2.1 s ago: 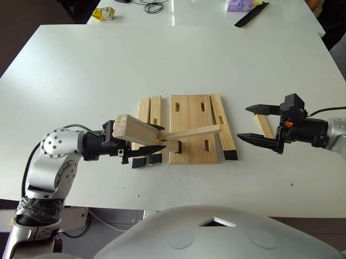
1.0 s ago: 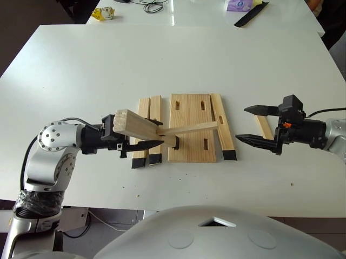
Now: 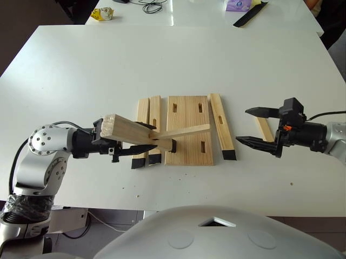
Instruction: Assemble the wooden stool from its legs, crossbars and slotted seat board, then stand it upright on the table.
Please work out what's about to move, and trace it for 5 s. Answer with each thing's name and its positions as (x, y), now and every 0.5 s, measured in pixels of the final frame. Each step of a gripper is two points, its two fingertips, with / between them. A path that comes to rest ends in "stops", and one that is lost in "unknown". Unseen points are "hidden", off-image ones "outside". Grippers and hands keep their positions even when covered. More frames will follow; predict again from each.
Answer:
slotted wooden seat board: (189, 130) (188, 131) (188, 131) (188, 131) (188, 131) (186, 130) (183, 129) (183, 124) (183, 119) (183, 114) (183, 114)
wooden leg with black tip: (141, 137) (143, 133) (144, 133) (144, 134) (143, 135) (146, 133) (149, 131) (150, 125) (150, 118) (150, 111) (150, 111)
thin wooden crossbar: (181, 132) (184, 130) (184, 131) (184, 132) (183, 133) (183, 132) (185, 132) (184, 127) (184, 121) (183, 114) (183, 114)
left gripper: (157, 128)/(158, 146) (159, 126)/(159, 144) (159, 126)/(160, 144) (159, 126)/(160, 144) (159, 128)/(159, 145) (160, 127)/(160, 144) (162, 125)/(162, 142) (151, 123)/(154, 140) (138, 119)/(144, 137) (124, 116)/(134, 135) (124, 139)/(138, 150)
right gripper: (245, 111)/(236, 138) (244, 112)/(234, 139) (243, 113)/(233, 139) (242, 113)/(232, 139) (241, 114)/(231, 140) (240, 114)/(230, 141) (239, 114)/(228, 141) (241, 115)/(230, 141) (244, 116)/(232, 142) (247, 118)/(234, 142) (250, 122)/(236, 145)

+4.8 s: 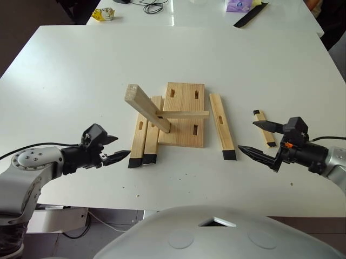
wooden leg with black tip: (139, 132) (141, 132) (128, 131) (128, 131) (128, 128) (117, 111) (114, 34) (135, 9) (170, 20) (205, 30) (215, 35)
wooden leg with black tip: (153, 129) (153, 129) (148, 122) (148, 122) (156, 125) stops
left gripper: (118, 138)/(131, 151) (134, 140)/(148, 149) (122, 137)/(136, 146) (121, 134)/(135, 144) (117, 135)/(129, 142) (109, 119)/(119, 124) (113, 35)/(124, 40) (131, 10)/(142, 20) (157, 25)/(167, 42) (183, 40)/(192, 63) (192, 48)/(201, 72)
right gripper: (252, 122)/(238, 146) (247, 121)/(233, 145) (247, 121)/(231, 144) (245, 121)/(230, 144) (247, 119)/(231, 142) (251, 113)/(234, 135) (262, 86)/(246, 108) (261, 61)/(246, 82) (250, 38)/(239, 58) (240, 15)/(231, 33) (231, 17)/(223, 35)

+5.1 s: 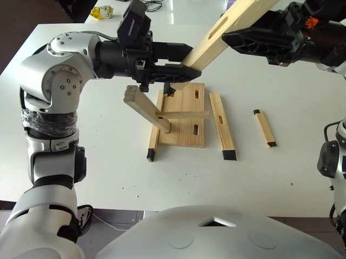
wooden leg with black tip: (149, 111) (149, 111) (149, 111) (149, 111) (149, 111) (149, 111) (149, 111) (150, 112) (149, 115) (147, 120) (145, 124)
thin wooden crossbar: (183, 114) (183, 114) (183, 114) (183, 114) (183, 114) (183, 114) (183, 115) (184, 115) (183, 118) (182, 121) (180, 123)
wooden leg with black tip: (215, 36) (217, 41) (237, 42) (258, 43) (250, 70) (236, 104) (228, 115) (227, 118) (223, 119) (218, 118) (215, 118)
left gripper: (194, 49)/(202, 73) (196, 53)/(203, 76) (157, 29)/(165, 42) (119, 5)/(128, 7) (113, 30)/(123, 39) (115, 67)/(128, 88) (123, 78)/(135, 103) (127, 78)/(137, 104) (134, 74)/(146, 100) (141, 68)/(157, 93) (151, 61)/(168, 87)
right gripper: (229, 19)/(222, 37) (229, 28)/(221, 46) (241, 35)/(233, 51) (253, 42)/(246, 57) (244, 69)/(238, 84) (231, 102)/(225, 116) (223, 111)/(217, 125) (222, 115)/(217, 129) (218, 116)/(215, 129) (215, 116)/(211, 129) (211, 118)/(208, 130)

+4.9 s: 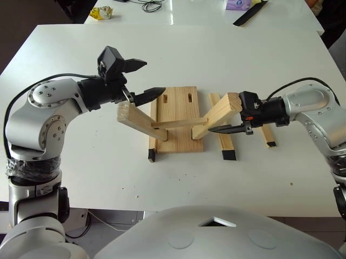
left gripper: (147, 63)/(166, 88) (168, 53)/(178, 84) (188, 43)/(191, 80) (186, 48)/(186, 85) (175, 51)/(176, 88) (195, 83)/(186, 115) (199, 91)/(189, 121) stops
right gripper: (211, 116)/(208, 129) (211, 126)/(209, 134) (211, 135)/(210, 139) (216, 130)/(215, 132) (237, 113)/(237, 115) (227, 116)/(227, 118) (224, 117)/(224, 119) (223, 119)/(223, 121) (221, 121)/(221, 123) stops

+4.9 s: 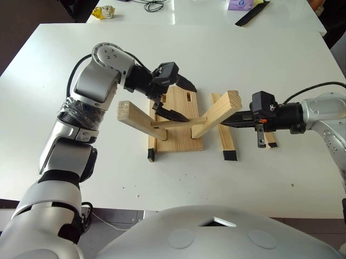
slotted wooden seat board: (178, 118) (178, 118) (179, 116) (180, 115) (181, 114) (181, 114) (183, 113) (184, 111) (193, 105) (188, 103) (190, 106)
wooden leg with black tip: (144, 122) (145, 122) (144, 117) (143, 111) (142, 108) (143, 107) (145, 104) (147, 104) (160, 104) (159, 90) (161, 94)
thin wooden crossbar: (180, 122) (180, 122) (179, 119) (177, 117) (176, 115) (177, 115) (178, 114) (180, 112) (192, 104) (191, 96) (193, 101)
wooden leg with black tip: (215, 116) (215, 115) (213, 116) (210, 116) (209, 116) (209, 116) (210, 116) (212, 113) (224, 96) (224, 92) (225, 101)
wooden leg with black tip: (222, 126) (222, 126) (222, 126) (222, 126) (222, 126) (222, 126) (222, 126) (222, 127) (222, 127) (228, 127) (233, 127)
left gripper: (197, 91)/(190, 121) (197, 90)/(191, 120) (185, 69)/(187, 97) (173, 49)/(183, 75) (145, 29)/(164, 53) (105, 16)/(135, 37) (112, 29)/(141, 50) (108, 59)/(137, 78) (129, 69)/(156, 92) (128, 56)/(157, 81) (132, 60)/(158, 85)
right gripper: (220, 122)/(220, 124) (218, 121)/(218, 124) (220, 119)/(220, 121) (221, 117)/(221, 119) (230, 90)/(228, 92) (237, 47)/(233, 51) (221, 73)/(218, 76) (294, 31)/(290, 33) (253, 67)/(250, 68) (229, 92)/(226, 93) (225, 102)/(222, 104)

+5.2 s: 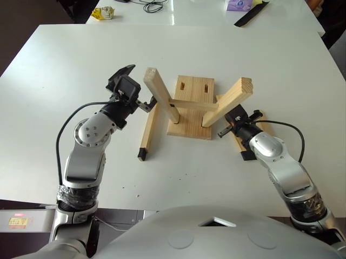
slotted wooden seat board: (192, 107) (193, 107) (193, 107) (193, 107) (193, 107) (194, 107) (195, 107) (196, 106) (198, 105) stops
wooden leg with black tip: (163, 99) (163, 99) (164, 99) (164, 99) (164, 99) (165, 99) (168, 99) (170, 99) (173, 97) (176, 96) (176, 96)
thin wooden crossbar: (195, 105) (195, 105) (195, 106) (195, 106) (195, 106) (196, 106) (199, 105) (201, 104) (203, 103) (206, 101) (206, 101)
wooden leg with black tip: (226, 104) (226, 104) (226, 105) (227, 105) (227, 105) (228, 104) (230, 103) (233, 101) (235, 99) (237, 98) (238, 97)
wooden leg with black tip: (150, 125) (150, 125) (150, 125) (150, 125) (158, 127) (164, 128) (166, 127) (167, 127) (166, 127) (166, 127) (159, 126)
left gripper: (135, 65)/(159, 90) (134, 75)/(157, 98) (133, 85)/(154, 107) (131, 94)/(151, 115) (143, 99)/(161, 121) (153, 103)/(170, 124) (158, 101)/(174, 122) (160, 100)/(177, 120) (162, 98)/(178, 119) (163, 97)/(180, 117) (156, 96)/(174, 114)
right gripper: (224, 105)/(222, 107) (225, 111)/(223, 112) (226, 116)/(225, 118) (228, 122)/(226, 124) (226, 121)/(225, 122) (226, 120)/(224, 122) (228, 123)/(227, 125) (225, 123)/(224, 125) (218, 123)/(218, 125) (212, 122)/(212, 125) (210, 121)/(210, 124)

